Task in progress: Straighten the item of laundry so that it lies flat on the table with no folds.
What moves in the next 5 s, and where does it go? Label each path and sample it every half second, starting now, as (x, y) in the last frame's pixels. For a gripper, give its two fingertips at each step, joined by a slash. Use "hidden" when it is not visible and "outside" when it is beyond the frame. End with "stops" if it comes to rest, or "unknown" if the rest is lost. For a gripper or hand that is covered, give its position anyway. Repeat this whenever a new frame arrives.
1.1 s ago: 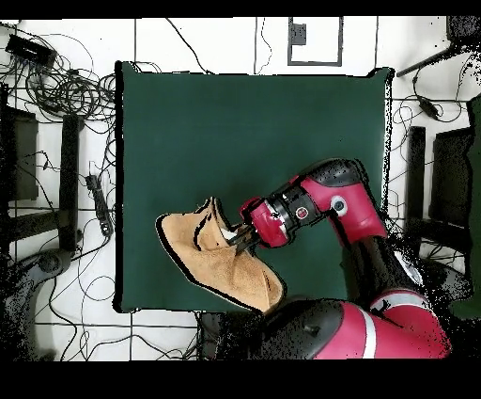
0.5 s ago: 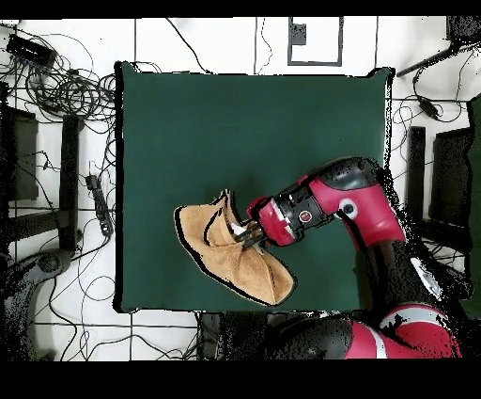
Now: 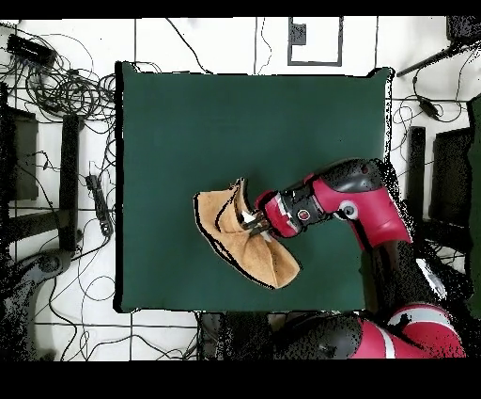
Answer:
tan towel: (244, 236) (253, 215) (256, 206) (256, 206) (253, 206) (245, 208) (238, 211) (238, 212) (238, 212) (233, 216) (220, 218)
gripper: (248, 230)/(248, 230) (261, 213)/(261, 214) (276, 198)/(276, 198) (276, 198)/(276, 198) (273, 198)/(273, 198) (257, 202)/(257, 202) (251, 207)/(251, 207) (255, 205)/(255, 205) (254, 205)/(254, 205) (250, 210)/(250, 210) (233, 223)/(233, 223)

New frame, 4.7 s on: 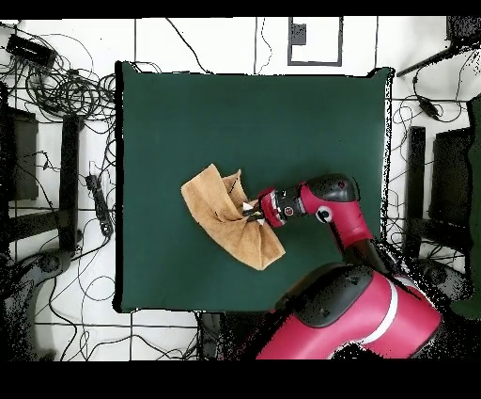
tan towel: (230, 219) (214, 218) (198, 215) (182, 207) (175, 209) (189, 223) (211, 238) (231, 237) (244, 230) (254, 223) (259, 218)
gripper: (245, 216)/(245, 216) (223, 222)/(223, 222) (200, 211)/(200, 211) (183, 202)/(183, 202) (174, 205)/(174, 205) (203, 229)/(203, 229) (231, 245)/(231, 245) (253, 232)/(253, 232) (265, 223)/(265, 223) (274, 216)/(274, 216) (278, 211)/(278, 211)

